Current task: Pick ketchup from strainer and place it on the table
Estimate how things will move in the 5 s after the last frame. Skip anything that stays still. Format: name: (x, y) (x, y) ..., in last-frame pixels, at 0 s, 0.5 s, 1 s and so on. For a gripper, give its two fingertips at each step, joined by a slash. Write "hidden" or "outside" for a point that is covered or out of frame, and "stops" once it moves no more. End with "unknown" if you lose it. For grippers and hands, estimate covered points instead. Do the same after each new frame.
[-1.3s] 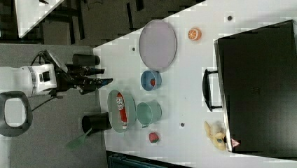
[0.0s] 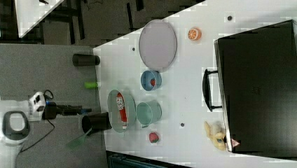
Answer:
red ketchup bottle: (122, 110) (122, 110) (122, 110) (119, 109) (110, 108) (102, 107) (102, 99) (115, 82) (129, 64) (145, 72) (161, 84)
black robot gripper: (91, 110)/(83, 108) (100, 111)/(92, 110) (113, 111)/(106, 112) (123, 111)/(117, 112) (116, 111)/(109, 111) (110, 110)/(101, 111) (111, 104)/(102, 104) (124, 89)/(114, 87) (138, 74)/(127, 71) (153, 81)/(143, 78) (169, 93)/(160, 90)

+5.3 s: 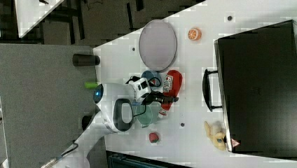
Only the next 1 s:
black robot gripper: (178, 99)/(169, 96) (174, 94)/(162, 88) (171, 90)/(157, 83)

